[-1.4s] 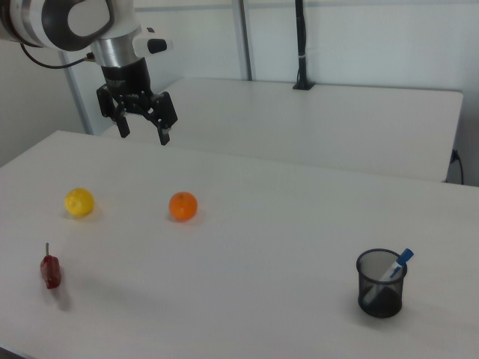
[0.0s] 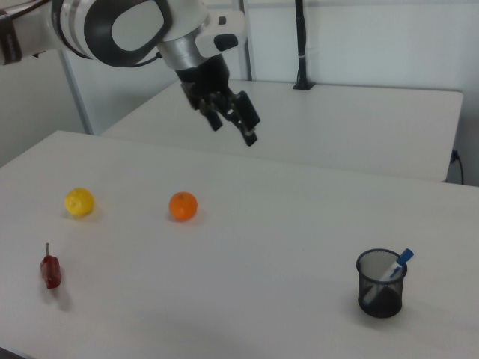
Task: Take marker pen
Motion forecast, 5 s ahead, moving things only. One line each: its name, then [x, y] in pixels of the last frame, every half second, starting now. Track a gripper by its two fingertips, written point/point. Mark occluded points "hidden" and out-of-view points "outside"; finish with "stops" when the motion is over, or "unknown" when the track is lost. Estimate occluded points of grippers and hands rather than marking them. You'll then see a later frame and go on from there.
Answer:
blue and white marker pen: [388, 277] [388, 277] [388, 277] [388, 277] [388, 277] [388, 277] [389, 277] [390, 277] [388, 240] [384, 191] [337, 163]
gripper: [253, 142]/[221, 129] [327, 160]/[303, 139] [379, 200]/[357, 176] [409, 236]/[388, 212] [415, 261]/[396, 238] [418, 261]/[400, 240] [419, 267]/[407, 253] [416, 260]/[411, 255] [423, 233]/[418, 228] [424, 159]/[419, 154] [375, 134]/[370, 129]

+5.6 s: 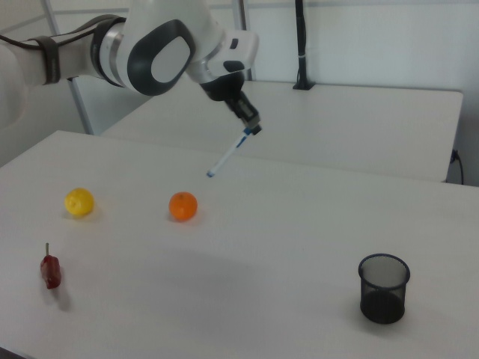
blue and white marker pen: [232, 150] [175, 169] [129, 189] [128, 210] [128, 224] [123, 235] [114, 245] [108, 246] [107, 246] [109, 247] [111, 247]
gripper: [255, 133]/[251, 129] [185, 151]/[180, 148] [148, 174]/[143, 172] [143, 198]/[138, 196] [149, 207]/[144, 206] [137, 225]/[131, 223] [135, 231]/[126, 228] [146, 228]/[117, 219] [149, 207]/[120, 197] [141, 180]/[110, 170] [134, 161]/[103, 149]

